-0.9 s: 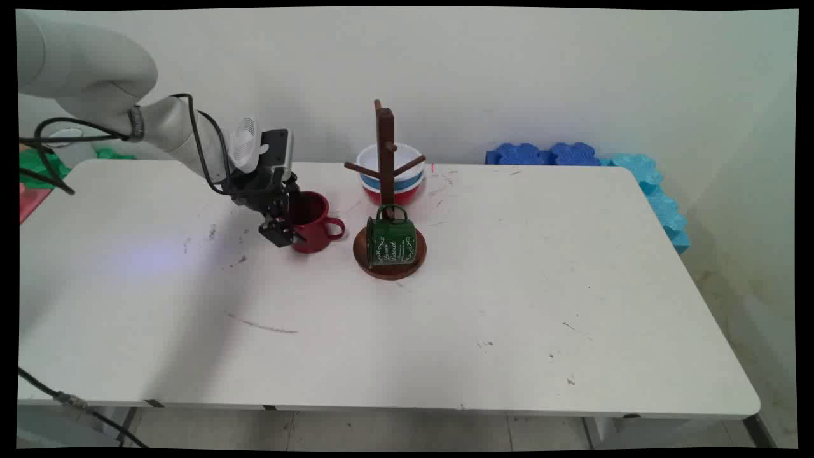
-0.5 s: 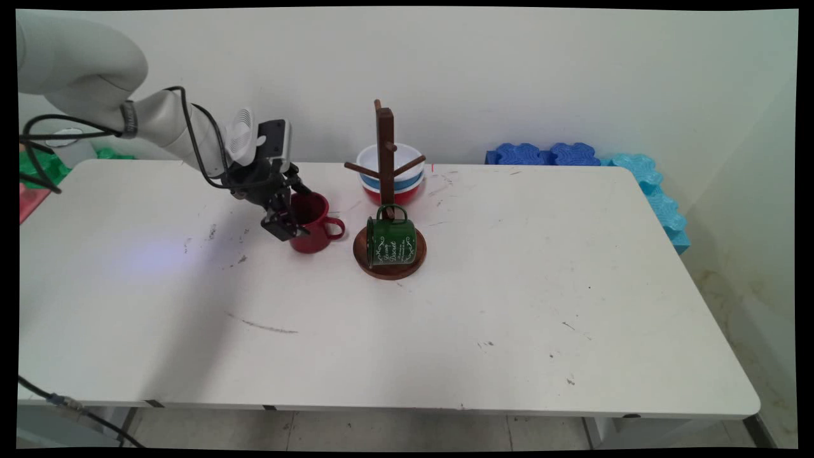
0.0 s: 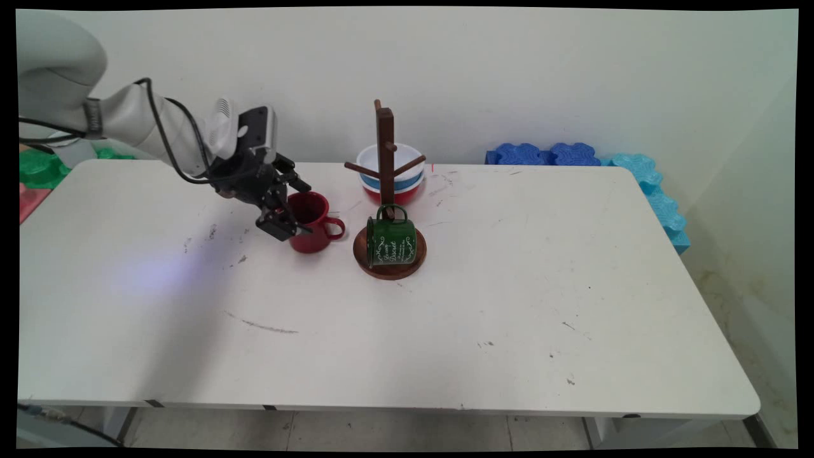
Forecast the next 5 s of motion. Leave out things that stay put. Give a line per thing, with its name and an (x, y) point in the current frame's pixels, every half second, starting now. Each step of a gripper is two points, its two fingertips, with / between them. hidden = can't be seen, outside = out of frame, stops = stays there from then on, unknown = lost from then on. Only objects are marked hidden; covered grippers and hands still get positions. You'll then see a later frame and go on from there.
black robot gripper: (310, 230)/(309, 188) (315, 232)/(311, 191) (329, 243)/(321, 205) (348, 248)/(333, 216) (362, 252)/(345, 226) (374, 256)/(358, 231) (386, 261)/(374, 236) (400, 261)/(387, 235) (402, 252)/(396, 242) stops

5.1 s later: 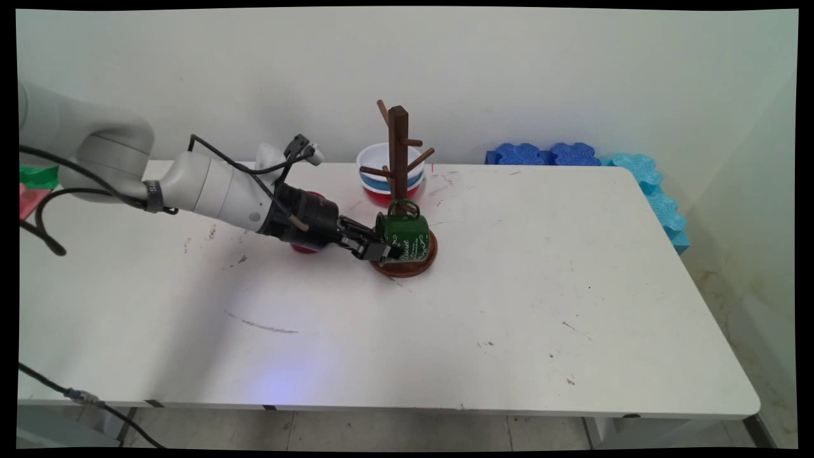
green mug with white lettering: (403, 235) (406, 235) (399, 232) (382, 227) (350, 228) (312, 232) (280, 240) (268, 245) (259, 250) (256, 255) (256, 258)
black robot gripper: (401, 252)/(396, 246) (401, 253)/(396, 247) (393, 252)/(389, 245) (373, 247)/(370, 240) (339, 249)/(339, 241) (299, 253)/(300, 245) (265, 260)/(268, 253) (253, 265)/(256, 258) (244, 269)/(248, 263) (239, 274)/(243, 268) (241, 278)/(244, 271)

